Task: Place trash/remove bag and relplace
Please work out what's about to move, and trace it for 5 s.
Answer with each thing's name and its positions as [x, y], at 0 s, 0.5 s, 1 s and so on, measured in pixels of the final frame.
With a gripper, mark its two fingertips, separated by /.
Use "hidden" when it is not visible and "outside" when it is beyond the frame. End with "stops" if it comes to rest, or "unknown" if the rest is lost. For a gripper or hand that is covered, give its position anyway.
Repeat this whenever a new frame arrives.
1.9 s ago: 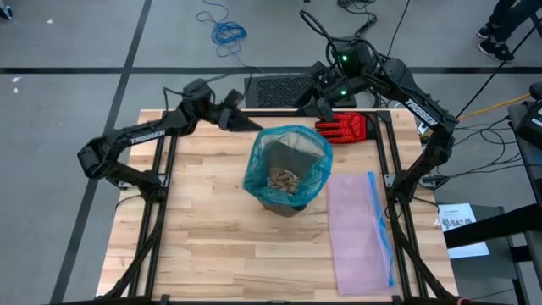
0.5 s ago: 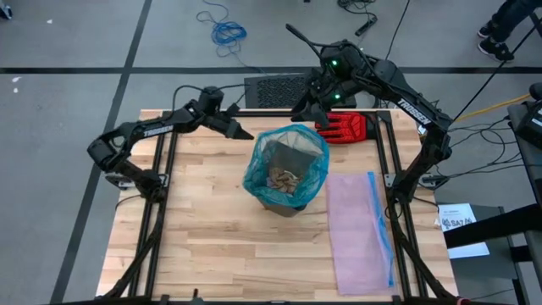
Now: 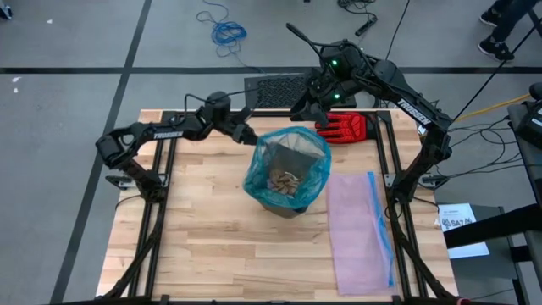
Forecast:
robot's left gripper: [267, 145]/[267, 145] [258, 137]/[258, 137] [253, 133]/[253, 133] [246, 144]/[246, 144] [253, 162]/[253, 162] [251, 153]/[251, 153] [252, 152]/[252, 152] [249, 142]/[249, 142] [242, 117]/[242, 117] [241, 105]/[241, 105] [243, 94]/[241, 96]
robot's right gripper: [290, 119]/[291, 112] [291, 119]/[291, 112] [294, 123]/[296, 116] [294, 122]/[295, 115] [299, 127]/[302, 120] [297, 128]/[298, 125] [294, 131]/[294, 131] [289, 122]/[289, 122] [278, 108]/[278, 108] [282, 79]/[282, 79] [295, 103]/[296, 101]

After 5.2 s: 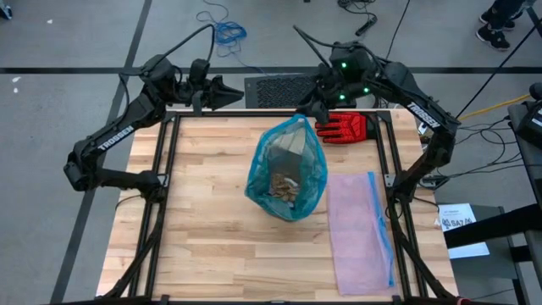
blue trash bag: [286, 169] [286, 169] [282, 169] [281, 153] [283, 148] [282, 153] stops
robot's left gripper: [243, 94]/[241, 97] [243, 97]/[241, 100] [243, 97]/[241, 100] [243, 97]/[241, 100] [245, 96]/[243, 99] [258, 100]/[258, 101] [270, 94]/[265, 98] [284, 102]/[277, 110] [289, 105]/[282, 114] [291, 114]/[291, 115] [279, 103]/[279, 103]
robot's right gripper: [296, 111]/[299, 104] [297, 118]/[299, 113] [287, 109]/[287, 109] [286, 76]/[286, 76] [285, 72]/[285, 72] [284, 77]/[284, 77] [283, 82]/[283, 82] [284, 79]/[284, 79] [272, 86]/[272, 86] [273, 80]/[273, 80] [275, 79]/[275, 79]

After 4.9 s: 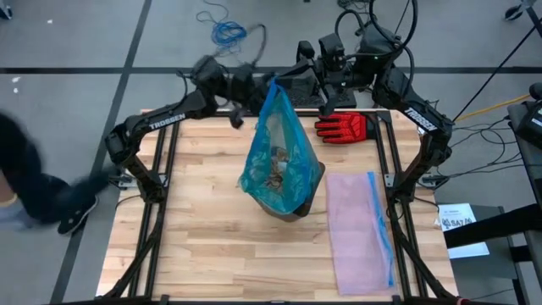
blue trash bag: [279, 155] [279, 156] [279, 157] [282, 158] [290, 151] [290, 155] [286, 164] [280, 151] [277, 146] [270, 136] [269, 134]
robot's left gripper: [283, 109]/[283, 109] [280, 98]/[273, 105] [283, 104]/[274, 113] [290, 115]/[289, 116] [296, 121]/[296, 121] [296, 128]/[296, 128] [292, 127]/[292, 127] [269, 96]/[269, 96] [262, 92]/[262, 92] [253, 76]/[253, 76] [252, 75]/[252, 75]
robot's right gripper: [275, 79]/[275, 79] [276, 81]/[276, 81] [273, 82]/[273, 82] [274, 80]/[274, 80] [279, 68]/[279, 68] [280, 63]/[280, 63] [274, 74]/[273, 72] [290, 85]/[288, 77] [306, 134]/[305, 124] [283, 151]/[284, 138] [256, 141]/[257, 132]

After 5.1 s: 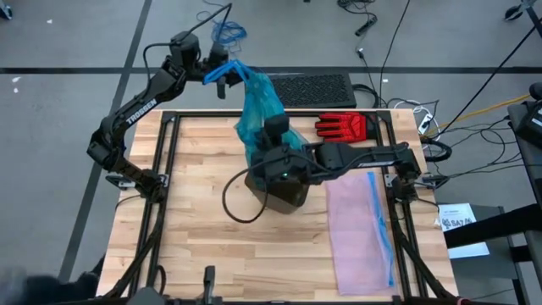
blue trash bag: [269, 134] [274, 137] [280, 152] [285, 151] [284, 149] [280, 141] [280, 141] [280, 141] [281, 143] stops
robot's left gripper: [252, 76]/[252, 76] [256, 86]/[256, 86] [263, 118]/[263, 118] [262, 140]/[262, 140] [258, 113]/[258, 113] [242, 89]/[244, 95] [222, 65]/[227, 72] [224, 67]/[223, 77] [263, 104]/[259, 113] [278, 116]/[277, 120] [277, 124]/[277, 124]
robot's right gripper: [256, 139]/[257, 132] [264, 122]/[264, 122] [269, 132]/[269, 132] [290, 104]/[290, 104] [293, 109]/[293, 109] [293, 109]/[293, 109] [293, 110]/[293, 110] [292, 110]/[292, 110] [286, 106]/[286, 106] [283, 102]/[283, 102] [279, 93]/[279, 93]

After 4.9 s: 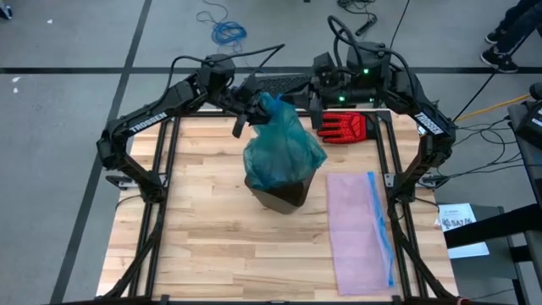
robot's left gripper: [278, 123]/[278, 123] [276, 125]/[276, 125] [273, 108]/[273, 108] [261, 89]/[260, 97] [248, 121]/[237, 129] [259, 98]/[252, 106] [269, 98]/[264, 105] [270, 99]/[269, 100] [267, 88]/[267, 88] [263, 80]/[263, 80] [256, 73]/[256, 73]
robot's right gripper: [280, 96]/[280, 96] [278, 83]/[278, 83] [279, 88]/[279, 88] [280, 90]/[280, 90] [282, 86]/[282, 86] [280, 88]/[280, 88] [270, 91]/[270, 91] [270, 90]/[270, 90] [284, 89]/[288, 81] [261, 104]/[274, 93] [257, 109]/[258, 108]

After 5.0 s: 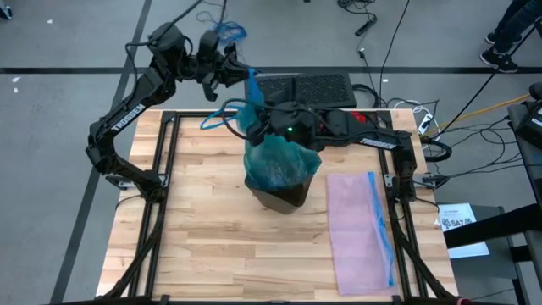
blue trash bag: [274, 142] [275, 141] [276, 141] [276, 140] [276, 140] [274, 140] [273, 137] [272, 129] [271, 108] [269, 86] [268, 77]
robot's left gripper: [256, 73]/[256, 73] [242, 49]/[242, 49] [236, 41]/[236, 41] [233, 39]/[233, 39] [232, 39]/[232, 39] [231, 40]/[231, 40] [218, 28]/[218, 28] [203, 9]/[203, 9] outside outside [191, 21]/[191, 30]
robot's right gripper: [257, 109]/[258, 108] [265, 116]/[265, 116] [262, 121]/[262, 121] [266, 117]/[274, 111] [261, 120]/[277, 109] [238, 121]/[256, 111] [245, 117]/[245, 117] [247, 115]/[247, 115] [249, 82]/[249, 82] [252, 63]/[252, 63] [251, 61]/[251, 61]

